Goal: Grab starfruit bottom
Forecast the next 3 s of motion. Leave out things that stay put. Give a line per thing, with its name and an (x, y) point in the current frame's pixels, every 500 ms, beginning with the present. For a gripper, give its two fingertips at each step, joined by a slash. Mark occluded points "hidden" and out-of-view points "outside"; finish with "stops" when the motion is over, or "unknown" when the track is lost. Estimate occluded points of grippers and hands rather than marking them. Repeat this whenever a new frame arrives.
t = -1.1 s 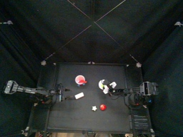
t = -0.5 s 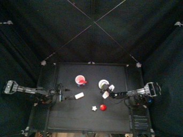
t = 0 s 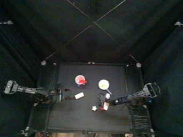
robot's right gripper: (98, 105)/(99, 99) (95, 111)/(95, 104) (95, 113)/(94, 106) (93, 112)/(93, 105) stops

